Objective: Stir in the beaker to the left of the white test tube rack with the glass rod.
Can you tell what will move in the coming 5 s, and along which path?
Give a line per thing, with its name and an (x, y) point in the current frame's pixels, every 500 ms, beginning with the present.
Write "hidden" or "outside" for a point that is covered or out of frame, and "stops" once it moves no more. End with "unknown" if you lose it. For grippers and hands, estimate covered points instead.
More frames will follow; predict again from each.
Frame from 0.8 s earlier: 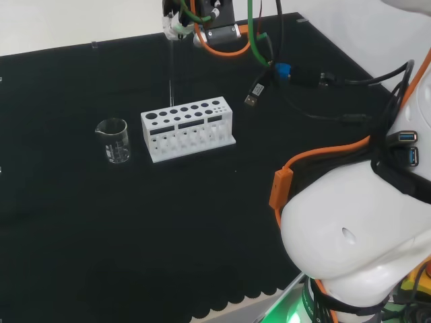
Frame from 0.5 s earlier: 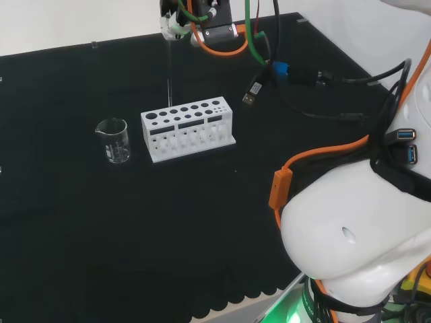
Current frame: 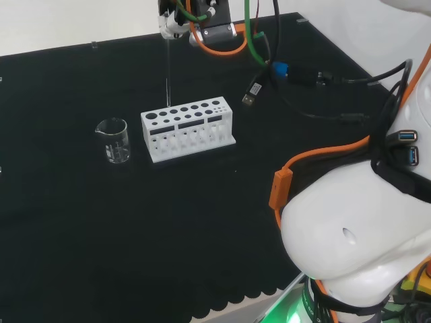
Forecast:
glass rod: (168, 71) (161, 67) (152, 65) (134, 69) (125, 73) (116, 78) (112, 80) (112, 83) (106, 90) (109, 96) (113, 104)
robot's hand: (174, 28) (170, 23) (158, 22) (140, 26) (122, 34) (114, 36) (115, 37) (113, 40) (107, 48) (109, 55) (114, 64)

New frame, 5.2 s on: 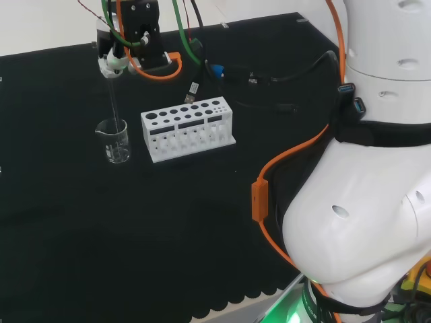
glass rod: (114, 108) (112, 111) (106, 113) (112, 109) (118, 106) (119, 109) (114, 114) (110, 116) (109, 114) (111, 112) (116, 110)
robot's hand: (115, 68) (114, 72) (107, 74) (111, 71) (126, 67) (123, 71) (115, 77) (110, 80) (108, 77) (113, 73) (123, 71)

